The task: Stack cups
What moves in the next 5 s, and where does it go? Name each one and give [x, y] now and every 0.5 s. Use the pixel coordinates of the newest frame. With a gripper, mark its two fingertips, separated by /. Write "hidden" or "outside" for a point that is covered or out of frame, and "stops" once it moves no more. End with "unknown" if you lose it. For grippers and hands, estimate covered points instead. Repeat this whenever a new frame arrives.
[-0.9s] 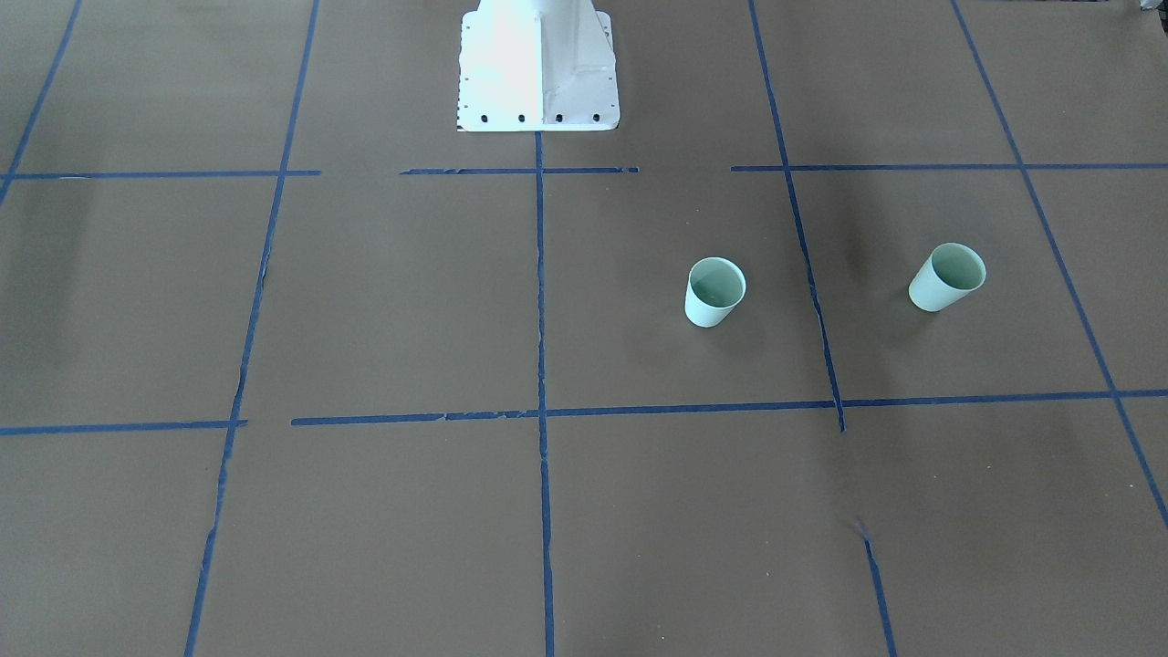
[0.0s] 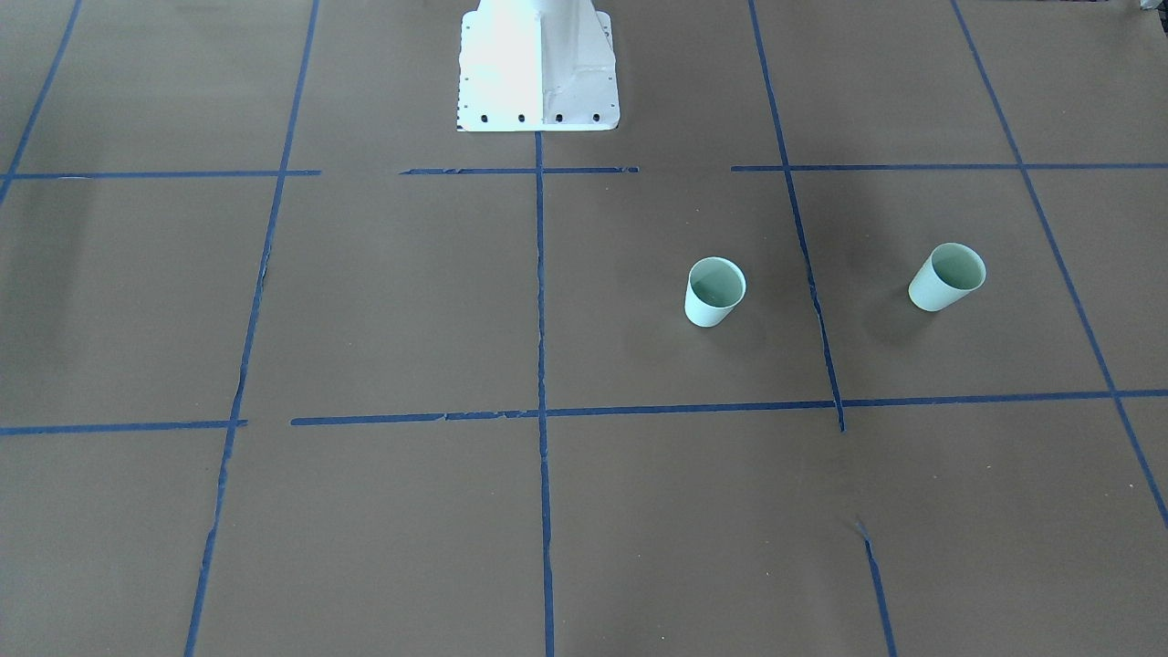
mint green cup: [947, 277] [947, 277] [947, 277] [947, 277] [947, 277] [943, 267] [939, 257] [904, 242] [863, 226] [792, 236] [733, 254]
robot's left gripper: outside outside/[1102, 253] [1069, 259]/[1010, 254] [1028, 266]/[972, 265] [1003, 275]/[950, 272] [977, 278]/[953, 277] [961, 264]/[959, 264] [962, 222]/[960, 222] [917, 218]/[915, 218] [791, 224]/[789, 225] [757, 254]/[755, 254]

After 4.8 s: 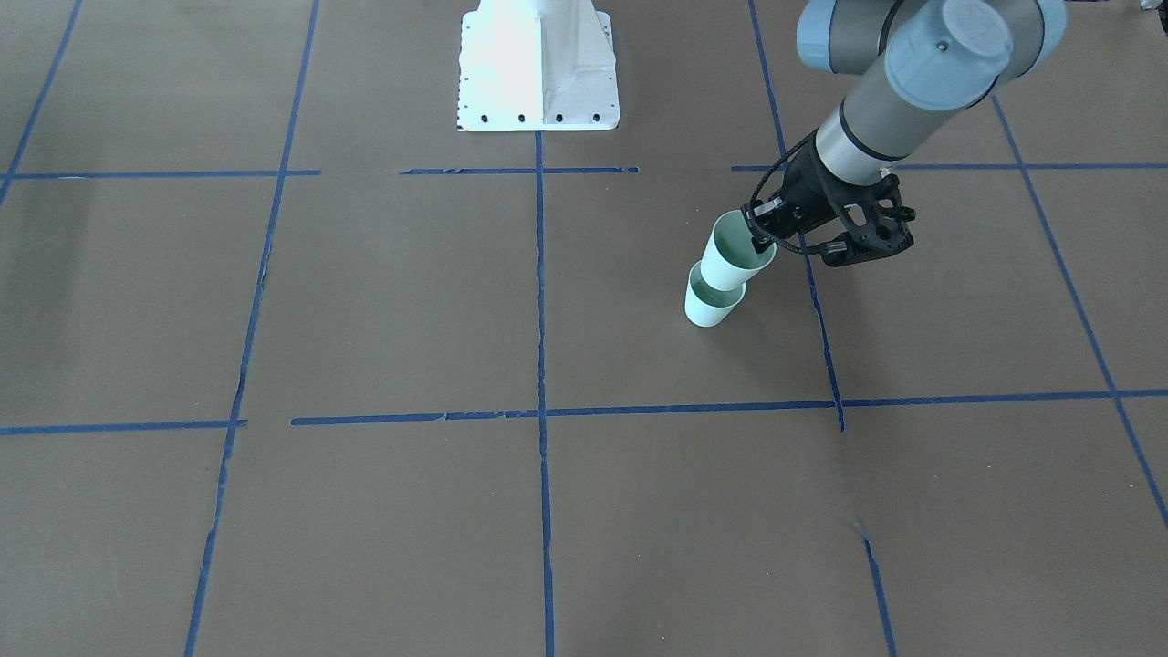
mint green cup: [735, 250] [729, 263] [722, 276] [717, 285] stops
robot's left gripper: [759, 246]/[757, 247] [754, 258]/[752, 259] [755, 258]/[753, 258] [765, 254]/[737, 258] [826, 260]/[761, 263] [1012, 293]/[937, 282] outside/[1129, 276] outside outside stops

